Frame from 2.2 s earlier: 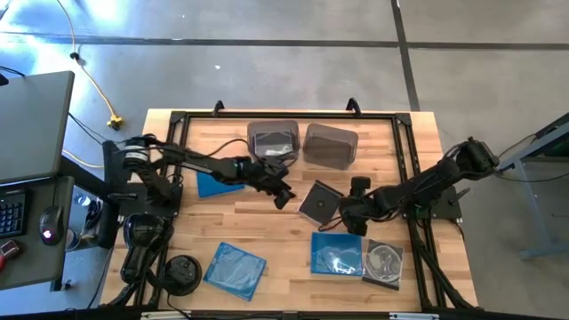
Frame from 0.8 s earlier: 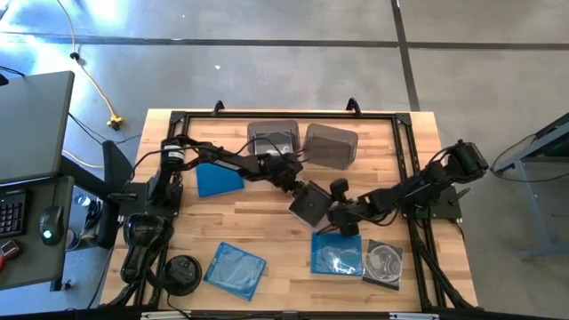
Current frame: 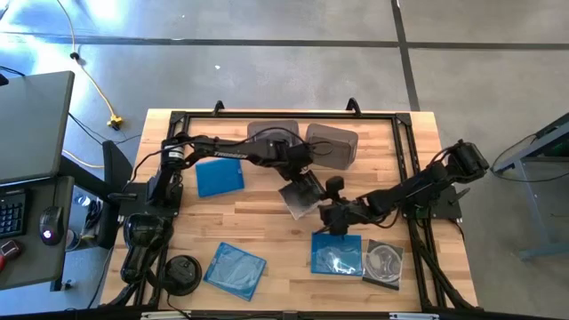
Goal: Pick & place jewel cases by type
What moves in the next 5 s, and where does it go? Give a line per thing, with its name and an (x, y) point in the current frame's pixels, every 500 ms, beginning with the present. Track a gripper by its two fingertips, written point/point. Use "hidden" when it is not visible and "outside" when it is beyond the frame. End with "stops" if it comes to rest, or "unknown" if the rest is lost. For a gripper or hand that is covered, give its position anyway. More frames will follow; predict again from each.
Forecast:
black jewel case: (302, 196) (293, 185) (281, 178) (281, 180) stops
robot's left gripper: (301, 182)/(306, 190) (291, 169)/(294, 176) (285, 151)/(288, 157) (259, 145)/(261, 150) (240, 173)/(241, 173) (242, 170)/(242, 170) (253, 177)/(253, 177) (260, 181)/(260, 181) (258, 179)/(260, 185) (255, 186)/(257, 192) (259, 181)/(258, 187)
robot's right gripper: (317, 201)/(316, 190) (308, 188)/(308, 177) (296, 157)/(299, 146) (299, 176)/(300, 164) (287, 194)/(287, 183) (284, 194)/(285, 183) (284, 199)/(285, 188) (286, 199)/(286, 188) (298, 205)/(297, 194) (305, 193)/(304, 183) (305, 188)/(304, 178)

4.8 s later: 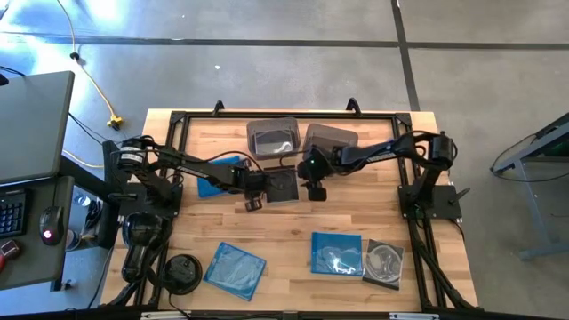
black jewel case: (281, 184) (282, 184) (282, 184) (283, 185) (286, 188) (289, 191) (289, 193) (290, 196) (289, 197) (282, 176) (282, 158)
robot's left gripper: (257, 181)/(259, 187) (269, 181)/(266, 187) (267, 183)/(263, 188) (273, 181)/(269, 185) (279, 183)/(274, 187) (284, 191)/(280, 194) (294, 190)/(291, 194) (289, 198)/(288, 198) (286, 195)/(285, 196) (280, 179)/(280, 179) (278, 143)/(278, 144)
robot's right gripper: (300, 187)/(299, 177) (305, 187)/(303, 177) (304, 185)/(303, 176) (304, 190)/(302, 180) (303, 190)/(301, 181) (306, 196)/(303, 187) (303, 207)/(299, 197) (304, 207)/(300, 197) (309, 199)/(305, 189) (317, 189)/(315, 177) (327, 190)/(325, 177)

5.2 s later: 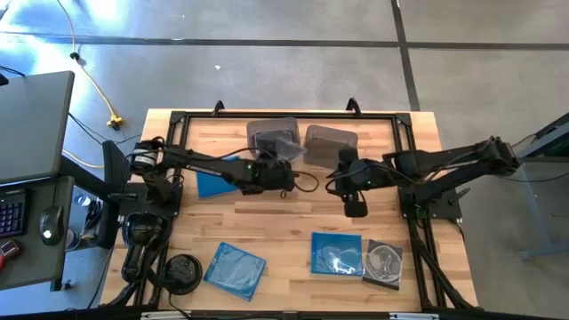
black jewel case: (283, 154) (278, 148) (273, 145) stops
robot's left gripper: (275, 146)/(275, 147) (263, 144)/(263, 144) (262, 137)/(263, 139) (275, 140)/(278, 147) (268, 139)/(270, 145) (276, 145)/(278, 152) (273, 142)/(276, 148) (270, 141)/(272, 148) (271, 142)/(273, 148) (273, 152)/(275, 159) (293, 200)/(291, 207)
robot's right gripper: (328, 193)/(327, 180) (332, 196)/(330, 184) (331, 198)/(329, 185) (331, 198)/(329, 186) (332, 202)/(329, 189) (326, 198)/(324, 185) (288, 175)/(288, 164) (278, 163)/(279, 153) (281, 158)/(281, 147) (285, 160)/(285, 149) (326, 209)/(324, 196)

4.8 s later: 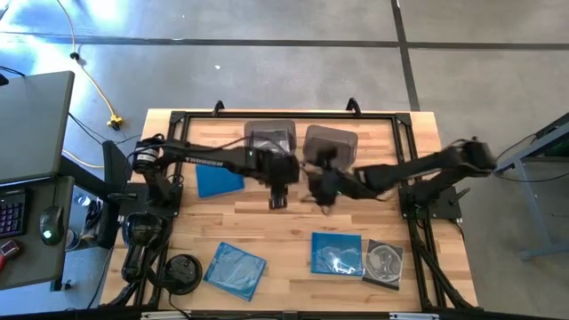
black jewel case with clear lid: (383, 264) (383, 264) (383, 264) (380, 264) (355, 237) (339, 215) (338, 208) stops
blue disc case: (337, 253) (337, 253) (337, 253) (335, 253) (312, 240) (299, 235) (297, 252) stops
robot's left gripper: (288, 183)/(288, 189) (299, 214)/(298, 221) (295, 213)/(295, 220) (294, 212)/(294, 219) (295, 212)/(294, 219) (291, 220)/(291, 226) (289, 252)/(288, 258) (309, 209)/(311, 215) (316, 199)/(319, 203) (320, 198)/(323, 202) (322, 200)/(324, 204)
robot's right gripper: (305, 173)/(306, 162) (353, 241)/(351, 229) (378, 272)/(377, 260) (381, 264)/(379, 252) (357, 230)/(354, 219) (323, 204)/(321, 194) (334, 198)/(332, 187) (353, 206)/(354, 195) (361, 224)/(364, 213) (356, 222)/(360, 212) (352, 218)/(354, 208)

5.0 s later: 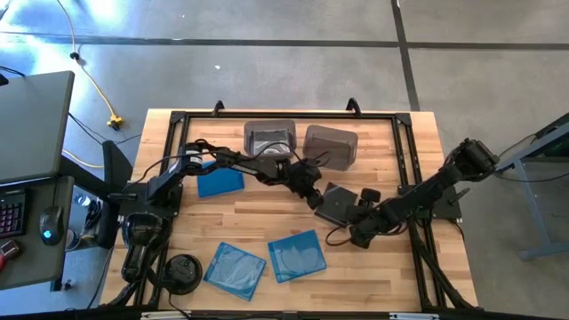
black jewel case with clear lid: (335, 204) (331, 204) (329, 210) (327, 215) (327, 213) (325, 210) (321, 205) (315, 200) (310, 196) (300, 195) (293, 194)
robot's left gripper: (322, 200)/(324, 204) (315, 205)/(318, 208) (310, 213)/(312, 216) (310, 210)/(313, 213) (312, 211)/(315, 214) (314, 203)/(317, 207) (309, 200)/(312, 205) (299, 195)/(301, 199) (297, 190)/(300, 195) (312, 200)/(313, 205) (285, 201)/(286, 204)
robot's right gripper: (352, 218)/(354, 208) (344, 219)/(346, 209) (334, 237)/(334, 226) (345, 233)/(349, 222) (340, 228)/(343, 217) (338, 228)/(340, 217) (335, 220)/(338, 210) (326, 205)/(330, 195) (322, 209)/(326, 198) (318, 200)/(319, 189) (317, 203)/(318, 193)

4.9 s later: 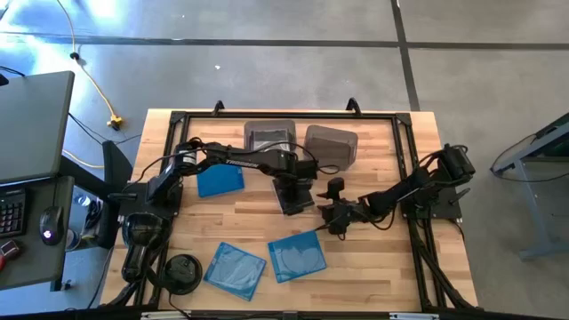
black jewel case with clear lid: (293, 195) (293, 194) (293, 193) (294, 192) (296, 193) (297, 196) (298, 203) (301, 211) (307, 220) (292, 219) (277, 217)
robot's left gripper: (293, 202)/(294, 206) (270, 205)/(270, 205) (268, 193)/(268, 199) (271, 189)/(270, 194) (279, 190)/(277, 196) (286, 196)/(284, 202) (284, 199)/(283, 205) (287, 211)/(284, 216) (302, 208)/(299, 214) (313, 201)/(310, 207) (300, 204)/(298, 210)
robot's right gripper: (317, 207)/(317, 197) (315, 198)/(315, 187) (313, 199)/(313, 188) (315, 202)/(313, 192) (316, 199)/(314, 189) (319, 210)/(316, 201) (317, 215)/(313, 205) (317, 213)/(313, 204) (317, 216)/(313, 206) (314, 220)/(310, 210) (311, 217)/(307, 207)

